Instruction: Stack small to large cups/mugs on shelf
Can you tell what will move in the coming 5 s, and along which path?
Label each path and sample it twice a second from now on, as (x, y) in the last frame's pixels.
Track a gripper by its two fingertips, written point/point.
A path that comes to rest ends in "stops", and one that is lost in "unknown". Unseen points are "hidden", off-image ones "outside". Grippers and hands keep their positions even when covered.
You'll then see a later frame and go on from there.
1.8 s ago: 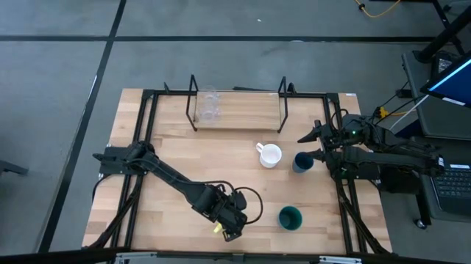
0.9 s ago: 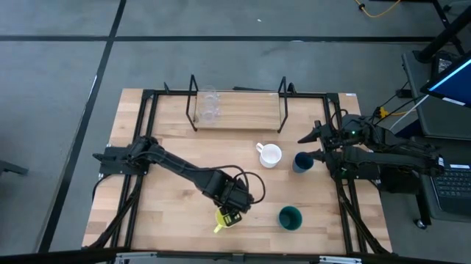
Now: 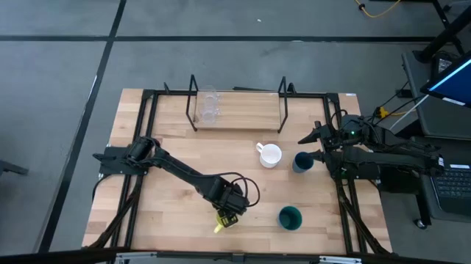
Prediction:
yellow mug: (224, 219) (229, 201) (232, 189) (228, 201) hidden hidden (235, 197) (236, 194) stops
robot's left gripper: (224, 204)/(226, 210) (228, 201)/(228, 202) (225, 175)/(225, 175) (218, 191)/(218, 191) (214, 202)/(214, 202) (218, 201)/(218, 201) (225, 197)/(225, 197) (225, 195)/(228, 194) (225, 188)/(231, 187) (228, 181)/(235, 181) (232, 176)/(238, 179)

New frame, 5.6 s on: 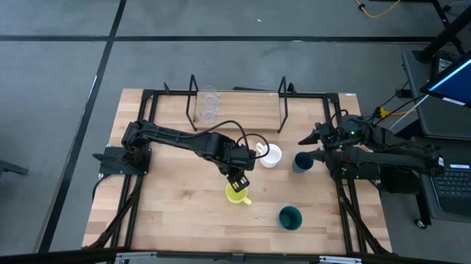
yellow mug: (237, 194) (237, 194) (237, 194) (237, 194) (237, 194) (237, 194) (237, 194) (238, 193) (241, 176) (241, 140) (244, 102)
robot's left gripper: (234, 171)/(238, 177) (235, 167)/(237, 174) (240, 167)/(242, 173) (240, 168)/(241, 178) (238, 176)/(238, 186) (239, 177)/(238, 187) (239, 178)/(238, 187) (240, 183)/(239, 185) (242, 170)/(242, 170) (240, 131)/(240, 131) (235, 97)/(235, 97)

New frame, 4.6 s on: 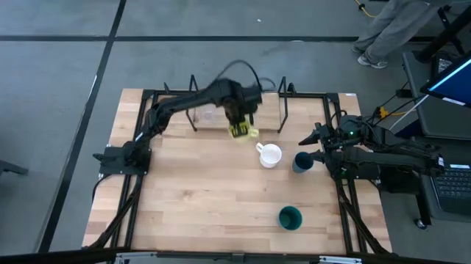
yellow mug: (241, 132) (245, 95) (244, 89) (241, 100) (238, 106) stops
robot's left gripper: (239, 122)/(239, 122) (240, 89)/(240, 89) (239, 83)/(239, 83) (238, 94)/(238, 94) (234, 100)/(234, 100) (234, 102)/(234, 102) (233, 102)/(234, 103) (232, 99)/(233, 102) (232, 96)/(234, 100) (234, 92)/(237, 97) (240, 116)/(243, 120)

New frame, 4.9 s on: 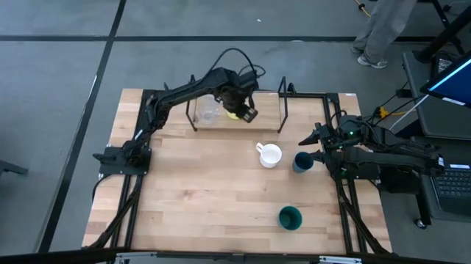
yellow mug: (237, 109) hidden hidden (237, 109) (235, 107) (234, 103) (233, 100) (233, 98) stops
robot's left gripper: (238, 113)/(243, 116) (244, 123)/(249, 126) (244, 122)/(248, 126) (243, 117)/(247, 120) (240, 113)/(244, 116) (238, 109)/(242, 112) (236, 105)/(241, 109) (236, 102)/(241, 105) (235, 102)/(239, 105) (247, 118)/(251, 122) (267, 143)/(271, 148)

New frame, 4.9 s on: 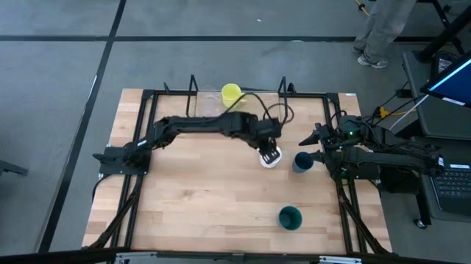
white mug: (269, 155) (269, 155) (269, 155) (269, 155) (268, 156) (267, 156) (263, 153) (256, 148) (250, 142) (243, 131) (239, 122)
robot's left gripper: (267, 142)/(270, 147) (266, 144)/(270, 148) (262, 147)/(267, 150) (260, 151)/(265, 153) (259, 152)/(265, 155) (258, 152)/(262, 153) (260, 152)/(260, 153) (253, 142)/(253, 142) (242, 133)/(242, 133) (236, 122)/(236, 122) (228, 111)/(228, 111)

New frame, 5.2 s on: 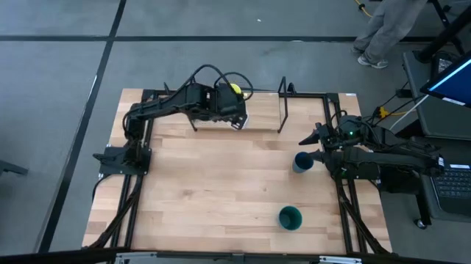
white mug: (238, 119) (239, 133) (238, 151) (235, 162) (235, 162) (238, 165) (240, 169) (241, 172) stops
robot's left gripper: (227, 109)/(227, 109) (232, 122)/(232, 122) (238, 142)/(238, 142) (239, 153)/(239, 153) (240, 153)/(240, 153) (243, 157)/(243, 158) (246, 159)/(246, 160) (246, 166)/(246, 166) (249, 163)/(248, 165) (252, 159)/(249, 165) (252, 169)/(254, 177)

